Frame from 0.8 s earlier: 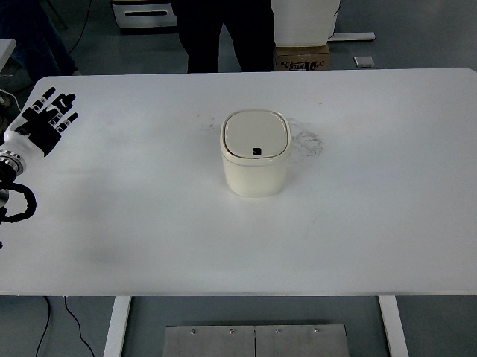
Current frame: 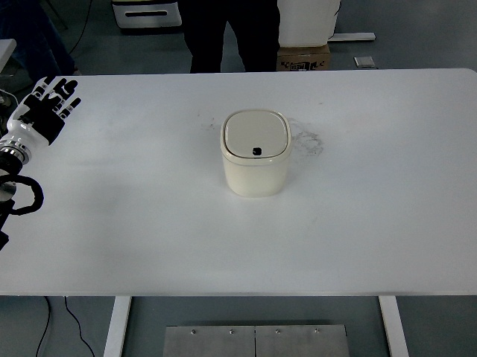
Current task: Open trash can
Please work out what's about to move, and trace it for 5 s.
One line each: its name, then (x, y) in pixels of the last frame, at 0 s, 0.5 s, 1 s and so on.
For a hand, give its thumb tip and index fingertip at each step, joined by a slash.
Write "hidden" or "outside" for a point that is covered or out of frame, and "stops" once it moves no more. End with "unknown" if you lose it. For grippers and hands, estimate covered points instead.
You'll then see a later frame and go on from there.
black and white robot hand: (75, 83)/(52, 77) (87, 80)/(64, 68) (100, 77)/(76, 59) (124, 77)/(102, 51) (157, 97)/(146, 55) (179, 125)/(188, 76) (202, 144)/(227, 94) (225, 153)/(256, 102) (236, 161)/(268, 112) (244, 171)/(278, 122) (244, 178)/(277, 130)

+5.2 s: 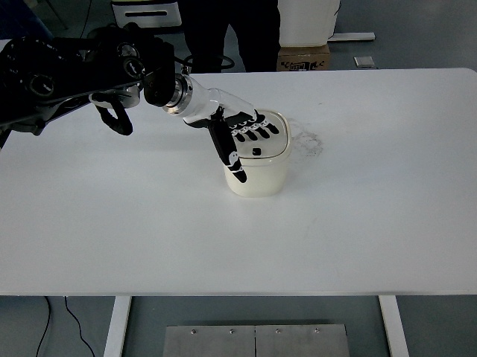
small cream trash can: (256, 152) (256, 152) (256, 152) (256, 152) (254, 148) (253, 144) (253, 139) (253, 135) stops
black and white robot hand: (244, 180)/(277, 132) (244, 183)/(277, 136) (245, 184)/(277, 137) (246, 180)/(277, 132) (245, 153)/(272, 103) (228, 121)/(244, 75) (186, 83)/(183, 49) (141, 59)/(125, 36) (89, 77)/(73, 69) (71, 94)/(49, 86) (69, 103)/(47, 95)

